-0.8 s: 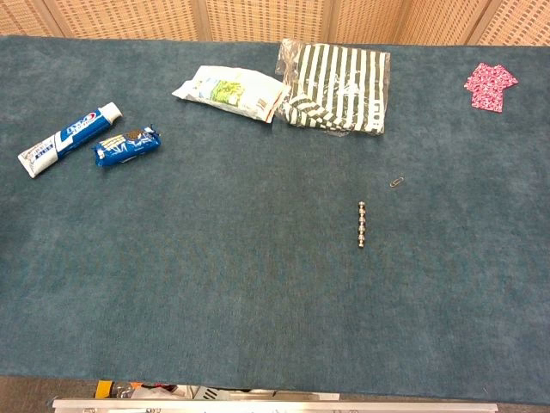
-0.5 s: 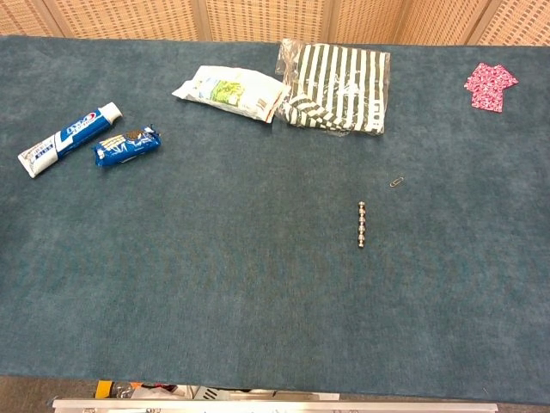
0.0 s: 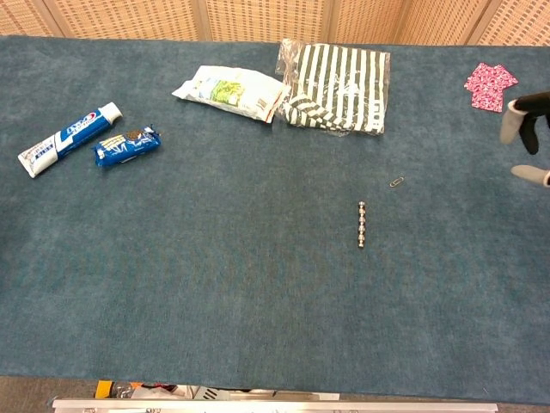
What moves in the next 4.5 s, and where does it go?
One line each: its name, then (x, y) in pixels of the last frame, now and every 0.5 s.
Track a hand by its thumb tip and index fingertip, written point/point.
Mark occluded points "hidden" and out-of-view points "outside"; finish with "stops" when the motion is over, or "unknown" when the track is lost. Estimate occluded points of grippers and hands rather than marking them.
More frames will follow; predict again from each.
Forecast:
silver metal bead rod: (362, 225) (362, 225) (362, 225) (362, 225) (362, 225) (360, 225) (357, 225) (355, 224) (369, 198) (393, 169)
robot hand: (512, 169)/(504, 143) (405, 230)/(391, 216) (385, 240)/(373, 230) (375, 240)/(363, 230) (366, 240)/(355, 231) (363, 238)/(351, 231) (358, 243)/(348, 237) (353, 241)/(346, 238) (363, 215)/(358, 211) (387, 187)/(382, 182)

